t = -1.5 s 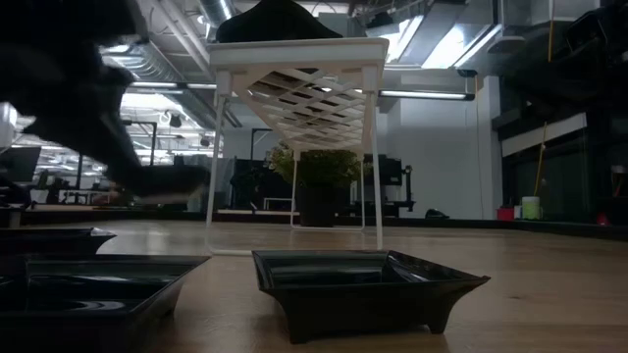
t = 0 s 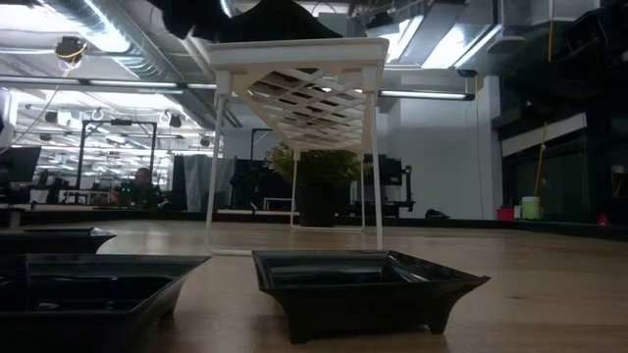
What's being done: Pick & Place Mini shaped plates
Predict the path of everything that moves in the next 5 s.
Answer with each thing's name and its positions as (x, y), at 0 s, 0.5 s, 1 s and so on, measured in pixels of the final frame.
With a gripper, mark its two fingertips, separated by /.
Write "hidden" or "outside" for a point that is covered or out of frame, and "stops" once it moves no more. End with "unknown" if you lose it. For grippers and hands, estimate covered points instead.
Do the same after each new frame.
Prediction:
robot's left gripper: (250, 45)/(250, 45) (292, 52)/(292, 52) (304, 84)/(304, 84) (306, 87)/(306, 88) (305, 87)/(306, 87) (281, 57)/(282, 58) (229, 55)/(228, 53) (204, 37)/(201, 34) (159, 46)/(156, 42) (133, 38)/(129, 32) (119, 34)/(114, 27)

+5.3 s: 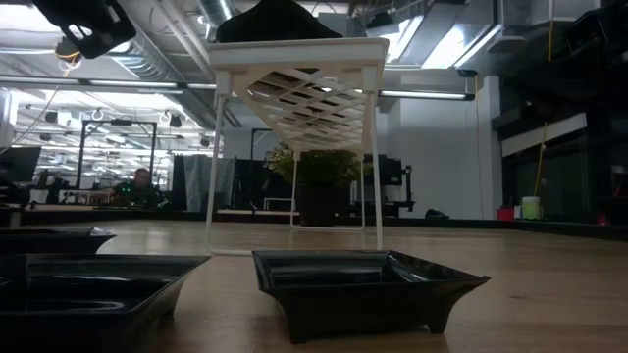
robot's left gripper: (105, 27)/(100, 19) (50, 47)/(41, 39) (33, 33)/(23, 23) outside outside outside outside outside outside outside outside

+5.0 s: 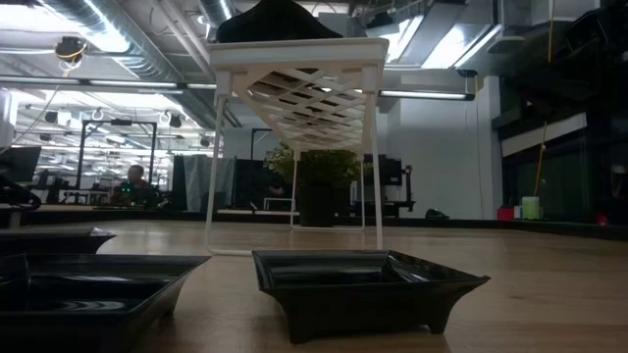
black square mini plate: hidden hidden hidden hidden hidden hidden hidden hidden (12, 47) (112, 18) (199, 2)

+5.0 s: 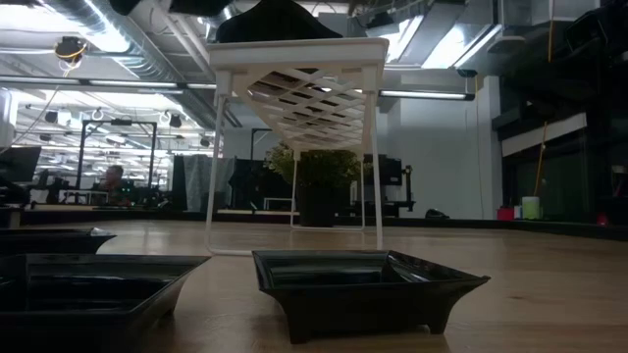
black square mini plate: (199, 2) (224, 0) (245, 8) (253, 15) (260, 22) hidden hidden hidden hidden hidden hidden
robot's left gripper: outside outside outside (241, 14)/(241, 13) (244, 17)/(244, 10) (247, 24)/(249, 5) outside outside (53, 72)/(25, 40) (68, 121)/(59, 106) (52, 178)/(44, 170)

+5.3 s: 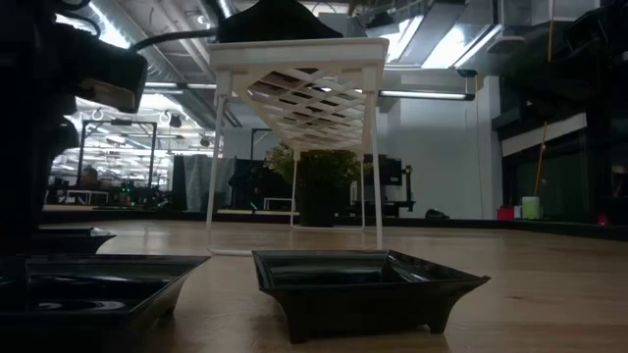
black square mini plate: (47, 244) (46, 244) (41, 242) (47, 211) (77, 97) hidden hidden hidden hidden (263, 16) hidden
robot's left gripper: (26, 226)/(17, 224) (31, 234)/(20, 233) (24, 246)/(19, 246) (31, 222)/(30, 221) (74, 111)/(73, 110) (157, 8)/(157, 7) outside outside outside (282, 20)/(282, 19) (300, 58)/(300, 58)

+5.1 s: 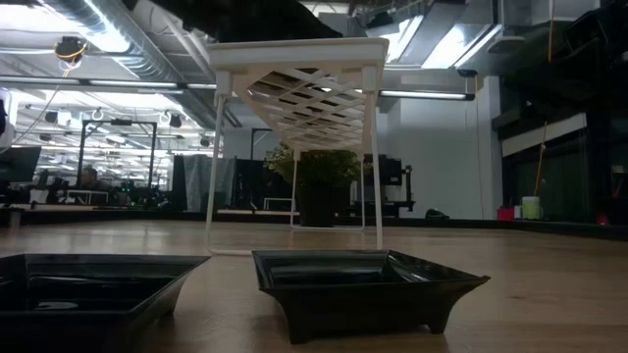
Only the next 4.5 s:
robot's left gripper: (301, 64)/(302, 64) (296, 81)/(296, 80) (293, 85)/(295, 82) (291, 85)/(296, 77) (280, 18)/(281, 6) outside outside outside outside outside

